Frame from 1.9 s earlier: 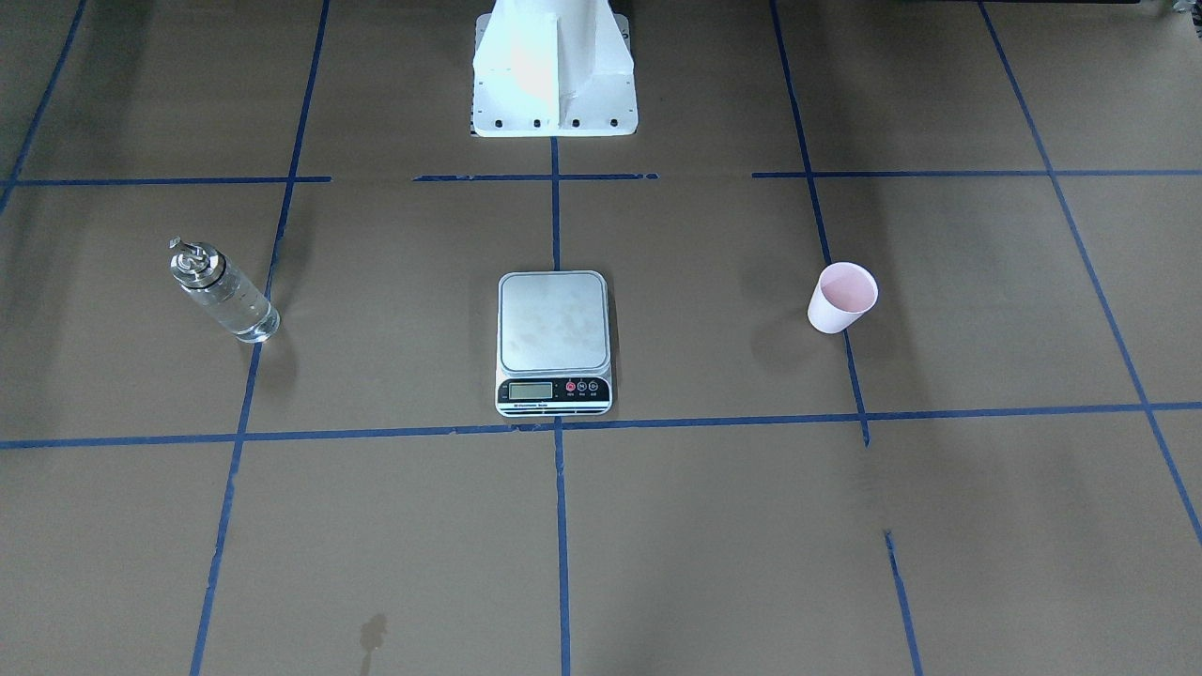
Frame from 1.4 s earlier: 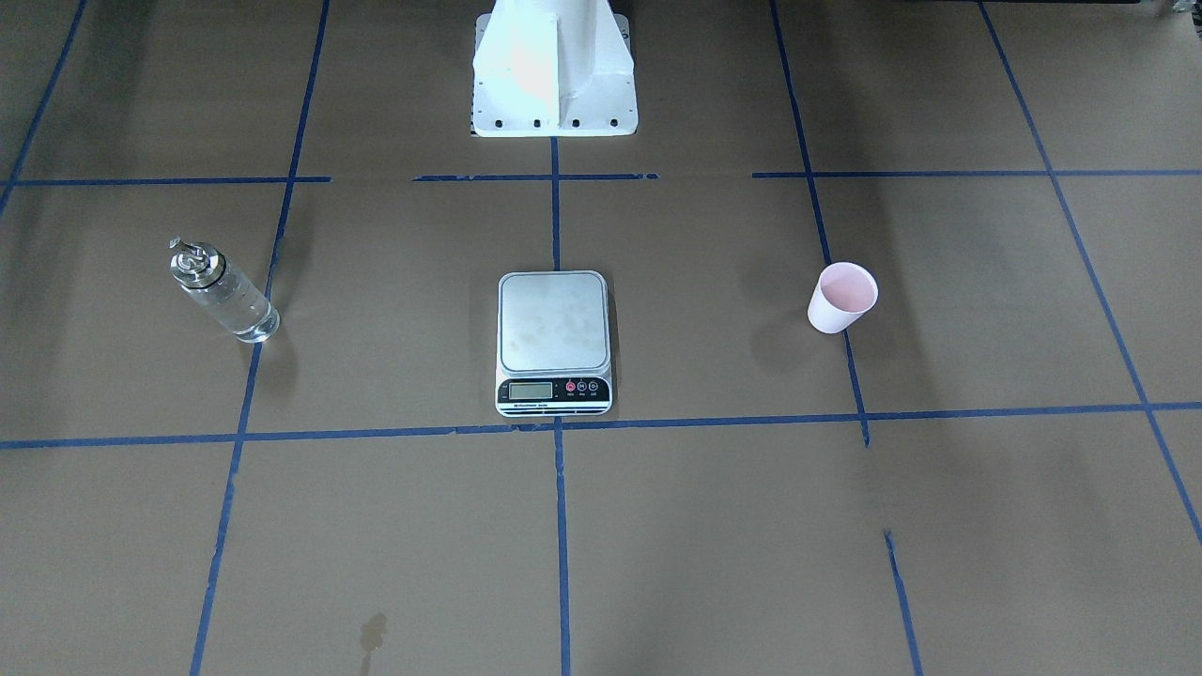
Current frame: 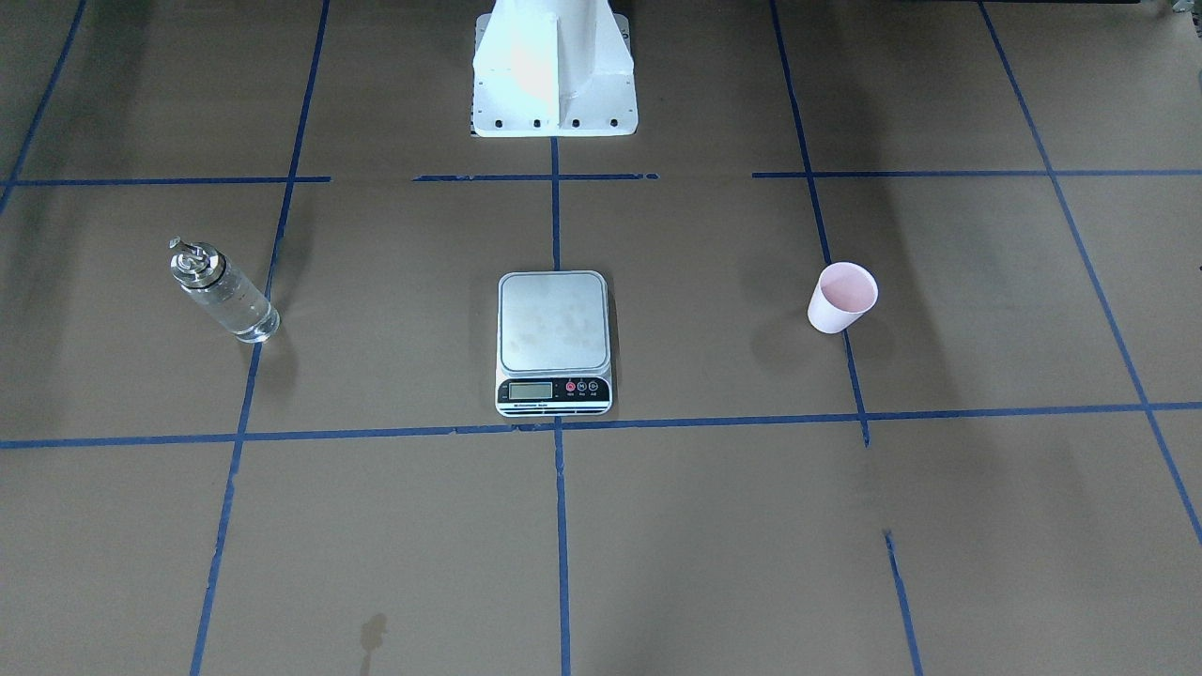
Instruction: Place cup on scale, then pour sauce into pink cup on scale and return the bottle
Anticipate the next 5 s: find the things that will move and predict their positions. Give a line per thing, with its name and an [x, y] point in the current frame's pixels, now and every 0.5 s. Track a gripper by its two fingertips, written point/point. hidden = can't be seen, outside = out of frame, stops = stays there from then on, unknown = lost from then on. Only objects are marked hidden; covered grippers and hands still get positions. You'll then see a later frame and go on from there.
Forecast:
pink cup: [841, 297] [841, 297] [841, 297] [841, 297] [840, 297] [839, 297] [830, 290] [807, 268] [690, 262] [574, 258] [565, 270]
robot's left gripper: outside/[1200, 275] [1162, 303]/[1098, 284] [987, 299]/[927, 285] [902, 295]/[840, 288] [897, 290]/[839, 287] [887, 294]/[838, 292] [856, 290]/[854, 290] [834, 267]/[832, 267] [704, 238]/[702, 238] [600, 252]/[598, 252] [575, 272]/[573, 272]

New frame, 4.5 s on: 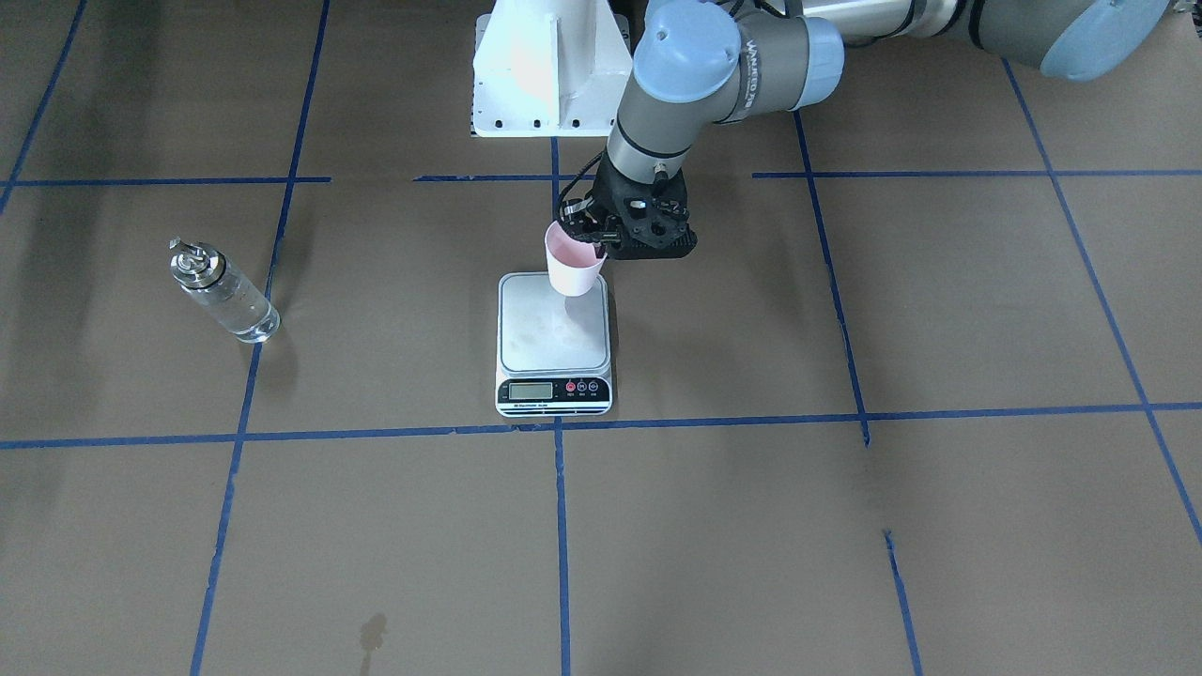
pink cup: [575, 257] [566, 269] [557, 281] [551, 291] stops
robot's left gripper: [602, 250]/[600, 250] [576, 271]/[573, 271] [577, 283]/[575, 283] [577, 286]/[575, 286] [575, 293]/[573, 293] [578, 293]/[572, 293] [603, 268]/[555, 267] [695, 238]/[641, 235] [735, 255]/[681, 252] stops
robot's right gripper: outside outside outside outside outside outside outside [6, 301]/outside [124, 216]/[60, 240] [201, 179]/[135, 199] [217, 198]/[144, 210]

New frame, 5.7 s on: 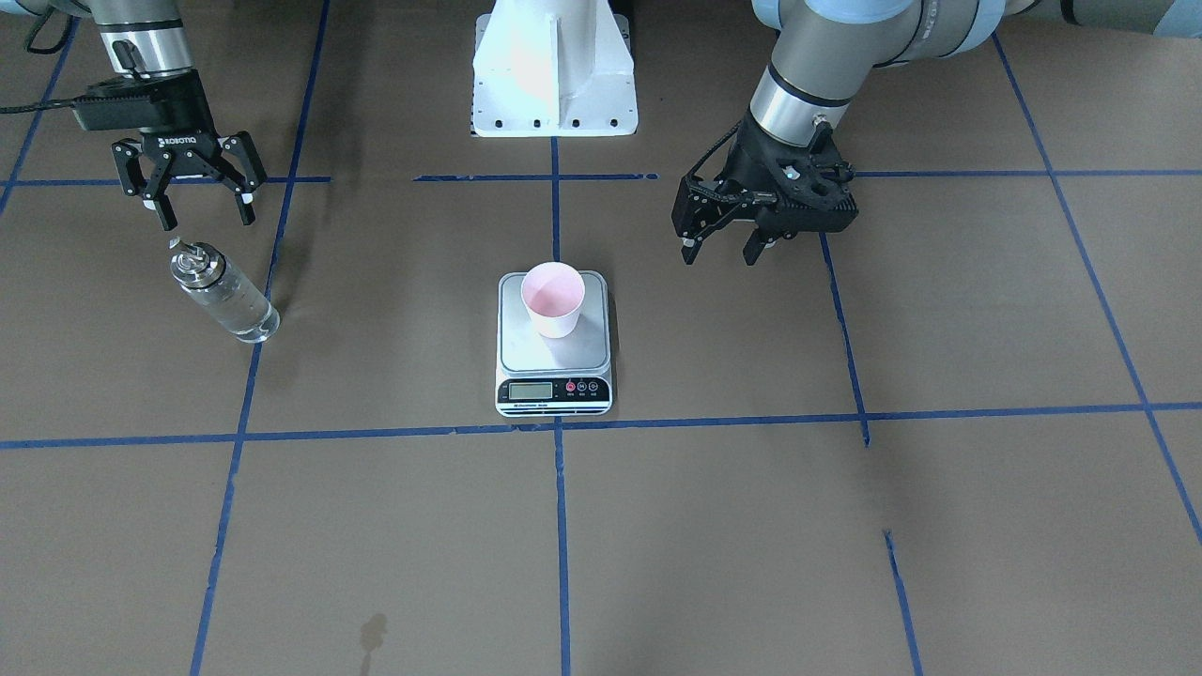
clear glass bottle with metal spout: [225, 293] [225, 293] [225, 293] [225, 293] [225, 293] [225, 293] [225, 293] [225, 293] [231, 294] [272, 298] [313, 302]
robot's right gripper: [238, 224]/[163, 230] [252, 251]/[180, 256] [253, 271]/[182, 275] [260, 290]/[189, 294] [261, 293]/[190, 297] [277, 308]/[208, 311] [274, 319]/[206, 322] [267, 324]/[203, 326] [260, 326]/[200, 328] [259, 324]/[208, 327] [305, 326]/[250, 331]

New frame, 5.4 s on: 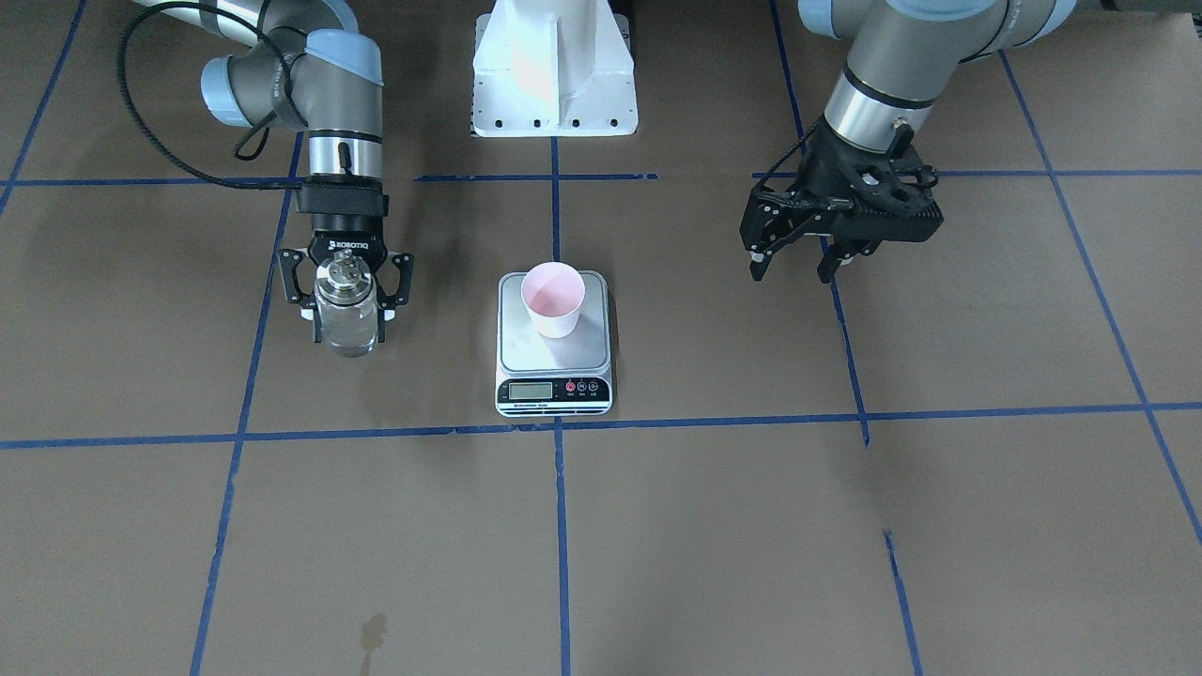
clear glass bottle with metal spout: [347, 306] [371, 295] [394, 285] [404, 279] [404, 277] stops
robot's left gripper: [814, 278]/[752, 275] [881, 284]/[817, 279] [905, 286]/[839, 280] stops
robot's right gripper: [371, 342]/[314, 344] [379, 344]/[324, 338] [396, 323]/[346, 313] [401, 311]/[358, 298] [391, 303]/[353, 287] [388, 310]/[354, 293] [385, 311]/[357, 293] [376, 305]/[351, 285] [366, 303]/[345, 283] stops

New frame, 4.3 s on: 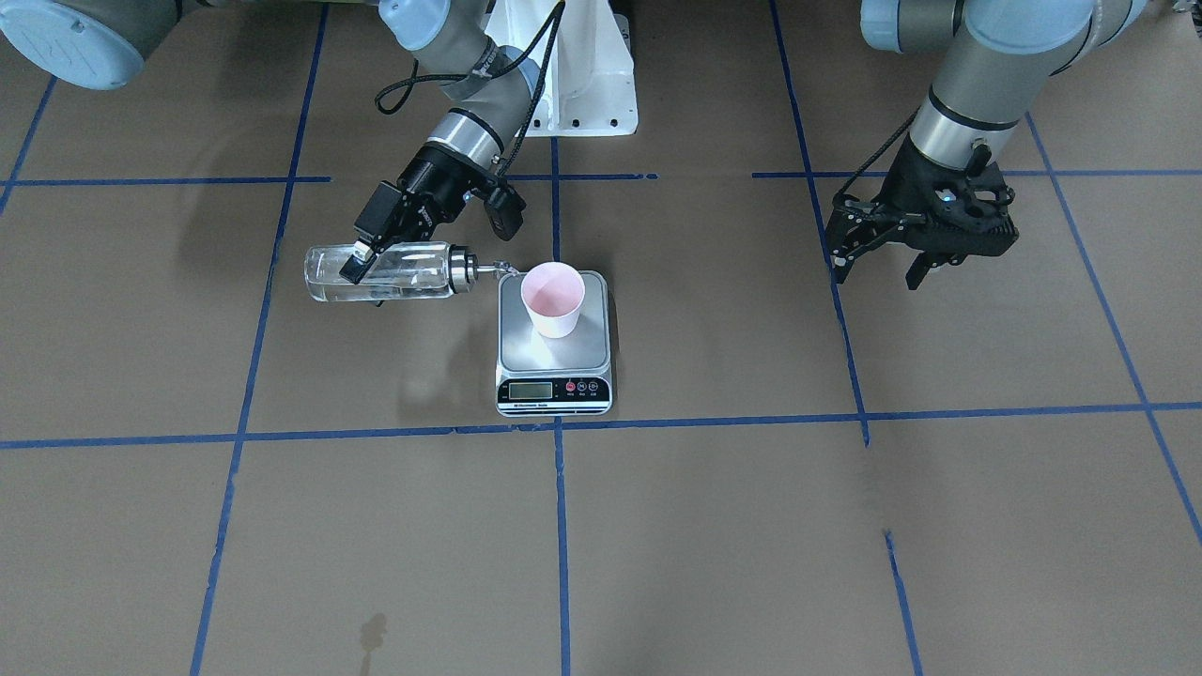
clear glass bottle with metal spout: [396, 272] [396, 272] [396, 272] [396, 271] [405, 266] [417, 260] [431, 248] [414, 248] [367, 261] [320, 274] [282, 293]
robot's left gripper: [905, 285]/[838, 279] [905, 284]/[838, 278] [906, 284]/[839, 278] [906, 283]/[840, 276] [908, 282]/[841, 276] [914, 281]/[846, 275] [918, 279]/[850, 272] [923, 279]/[854, 272] [925, 279]/[855, 272] [934, 279]/[863, 272] [935, 278]/[862, 270]
robot's right gripper: [364, 301]/[344, 280] [362, 302]/[345, 280] [361, 304]/[346, 280] [359, 303]/[346, 279] [368, 301]/[352, 275] [390, 297]/[363, 270] [431, 296]/[389, 276] [433, 278]/[377, 265] [396, 301]/[339, 291] [343, 311]/[286, 301] [313, 338]/[259, 328]

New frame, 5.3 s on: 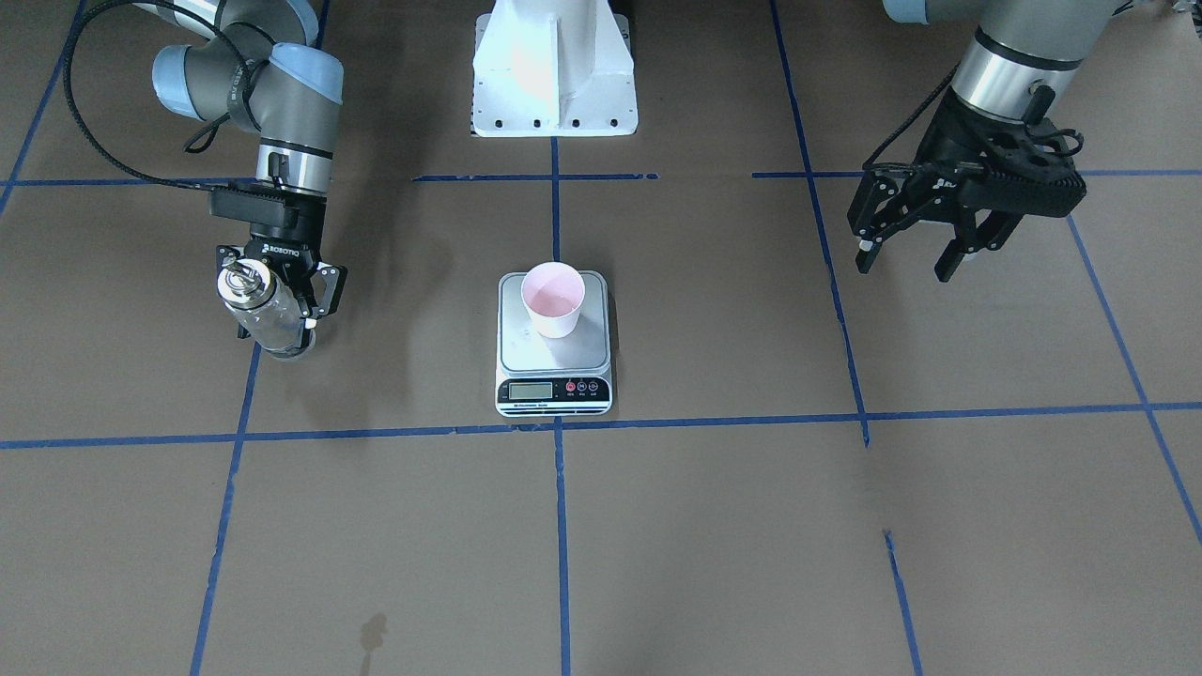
robot's right gripper: [296, 350]/[244, 341] [285, 349]/[233, 342] [302, 343]/[251, 340] [303, 343]/[252, 340] [298, 347]/[247, 344] [310, 339]/[237, 335] [294, 315]/[221, 312] [299, 295]/[226, 295] [277, 267]/[204, 267] [234, 260]/[159, 260] [159, 277]/[77, 285]

